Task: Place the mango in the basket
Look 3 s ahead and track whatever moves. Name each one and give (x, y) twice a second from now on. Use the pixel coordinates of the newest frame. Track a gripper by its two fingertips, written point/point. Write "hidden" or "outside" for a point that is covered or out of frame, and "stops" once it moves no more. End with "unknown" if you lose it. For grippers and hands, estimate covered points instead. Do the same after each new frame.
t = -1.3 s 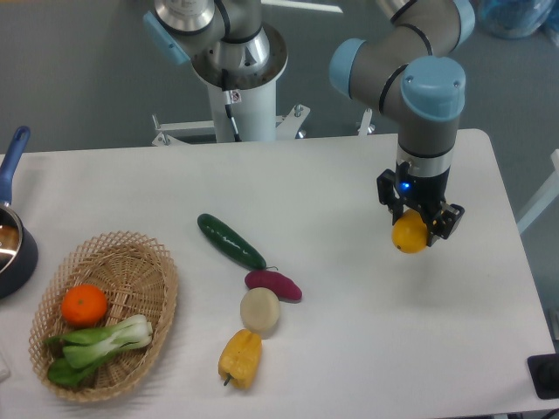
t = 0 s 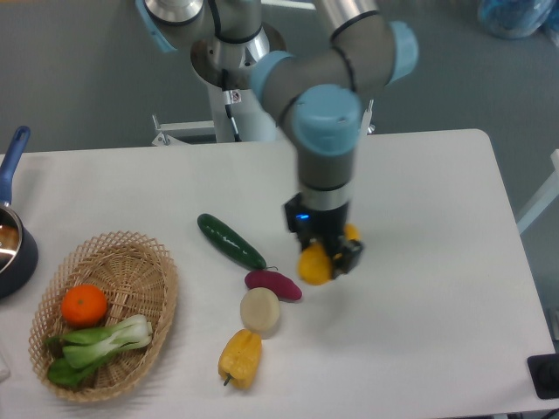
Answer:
yellow mango: (327, 256) (211, 265) (142, 267) (129, 282) (130, 287) stops
gripper: (337, 272)/(320, 260) (209, 287)/(196, 273) (133, 286)/(121, 267) (127, 303)/(105, 267) (136, 292)/(108, 259) (277, 269)/(235, 247) (378, 255)/(335, 232)

